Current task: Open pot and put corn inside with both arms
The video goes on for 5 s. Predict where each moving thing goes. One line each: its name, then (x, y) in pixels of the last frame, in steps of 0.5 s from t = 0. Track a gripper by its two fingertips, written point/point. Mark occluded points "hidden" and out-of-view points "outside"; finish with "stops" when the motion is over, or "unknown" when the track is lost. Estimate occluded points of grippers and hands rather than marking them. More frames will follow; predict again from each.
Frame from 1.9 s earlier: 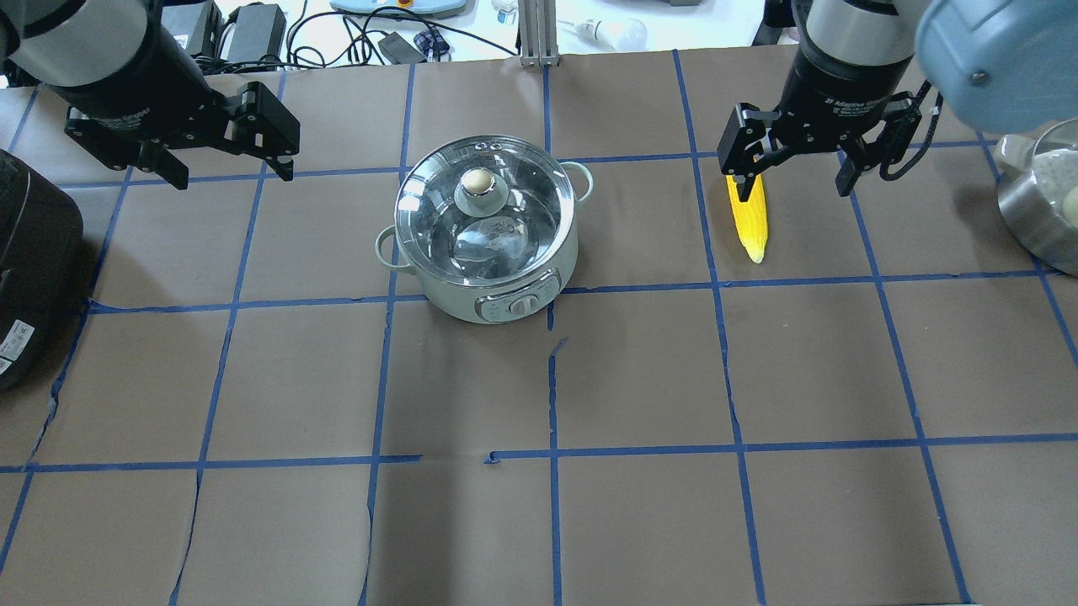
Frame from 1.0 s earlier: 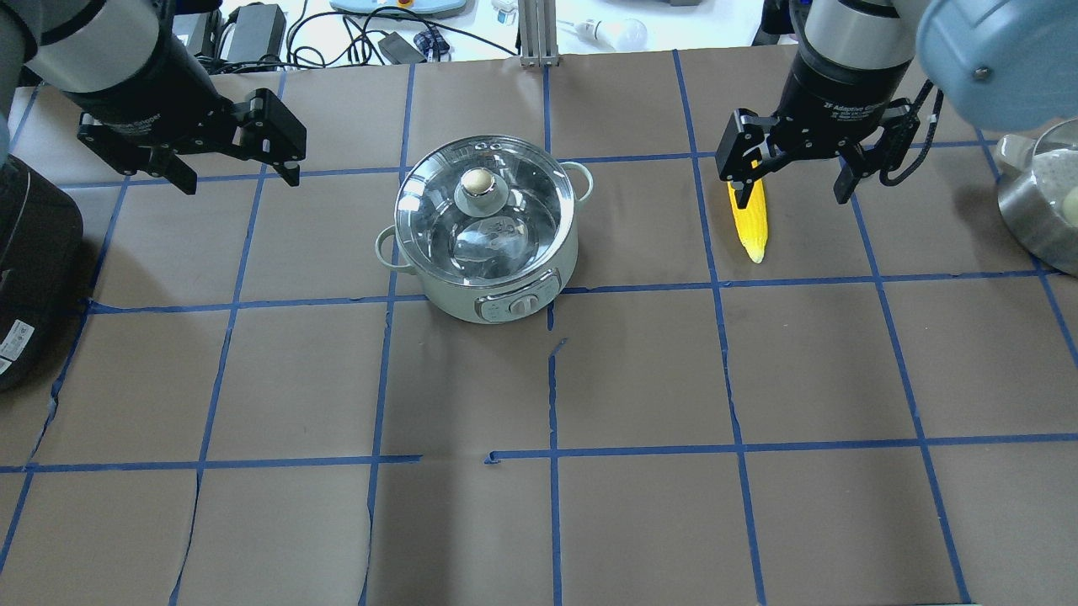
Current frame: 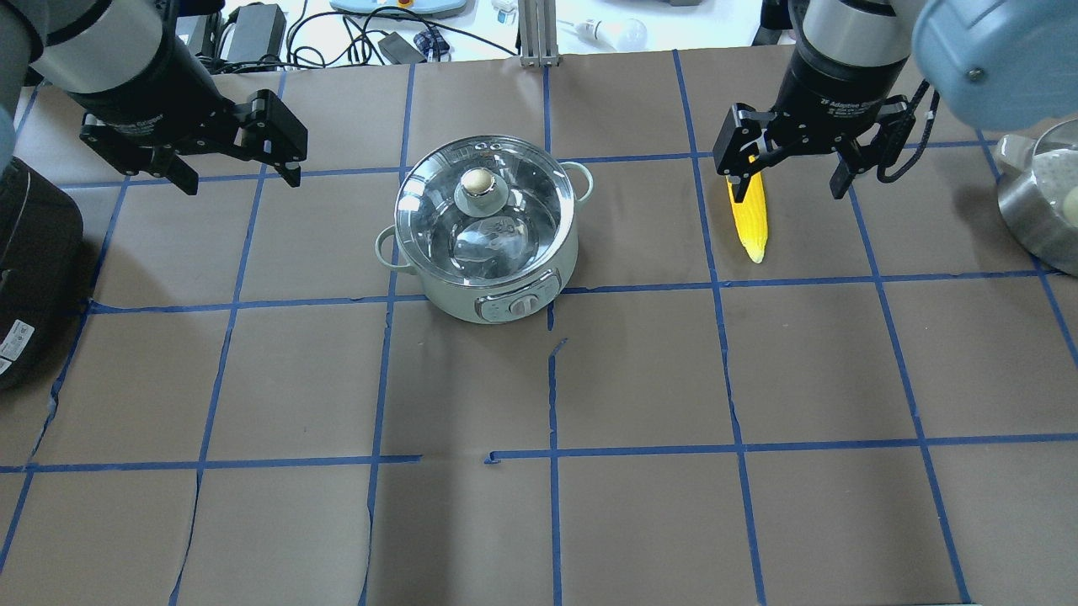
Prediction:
robot's left gripper: (200, 187)/(293, 178) (201, 187)/(295, 178) (202, 187)/(295, 178) (202, 188)/(295, 179) (202, 188)/(295, 179) (202, 188)/(295, 180) (203, 189)/(296, 180) (210, 187)/(302, 178) (272, 147)/(356, 135) (410, 146)/(481, 134) (438, 171)/(503, 161)
robot's right gripper: (743, 191)/(833, 188) (770, 173)/(858, 175) (771, 176)/(861, 178) (768, 181)/(859, 183) (767, 187)/(858, 188) (767, 189)/(858, 190) (768, 190)/(859, 191) (767, 192)/(858, 193) (755, 166)/(839, 167) (733, 153)/(804, 154) (732, 178)/(794, 177)

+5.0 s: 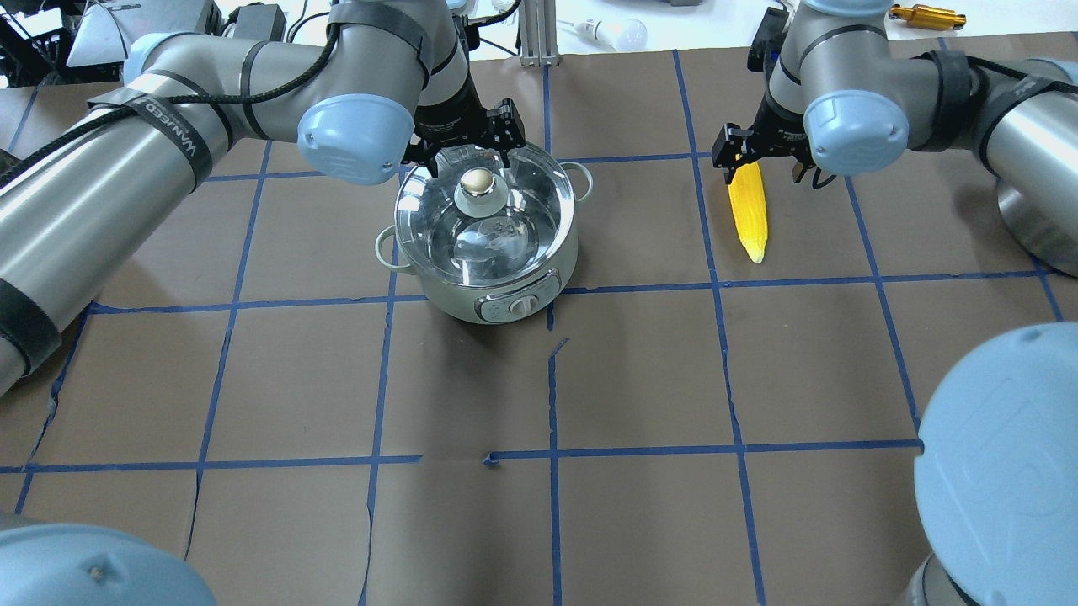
glass pot lid: (483, 210) (483, 210) (483, 210) (483, 210) (466, 192) (440, 165) (321, 168) (248, 216) (243, 254) (242, 267) (251, 276)
yellow corn cob: (748, 207) (748, 207) (748, 207) (748, 207) (744, 186) (738, 154) (641, 148) (534, 158) (490, 186) (482, 205) (497, 226)
robot's left gripper: (438, 171)/(503, 161) (444, 179)/(509, 170) (452, 181)/(510, 174) (462, 185)/(498, 180) (463, 180)/(498, 176) (436, 146)/(474, 141) (287, 121)/(325, 115) (215, 192)/(248, 188) (224, 236)/(255, 234) (220, 245)/(250, 244) (214, 247)/(261, 245)
robot's right gripper: (731, 177)/(794, 176) (729, 203)/(787, 201) (725, 215)/(781, 214) (737, 213)/(764, 212) (744, 192)/(769, 192) (737, 158)/(764, 159) (631, 141)/(654, 143) (524, 152)/(547, 154) (479, 183)/(502, 183) (468, 197)/(503, 195) (459, 185)/(524, 178)

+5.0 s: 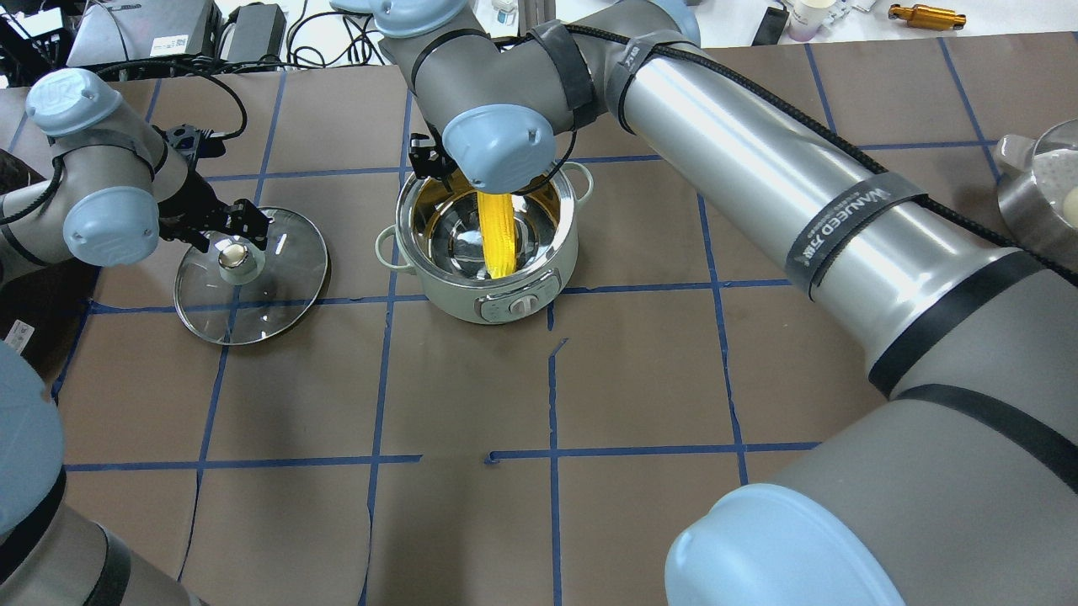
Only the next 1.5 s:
robot's left gripper: (215, 248)/(260, 245) (210, 210)/(270, 206) (243, 148)/(321, 140) (226, 162)/(316, 154)
robot's right gripper: (458, 186)/(523, 180) (523, 161)/(595, 156) (654, 157)/(737, 159) (717, 200)/(806, 199)

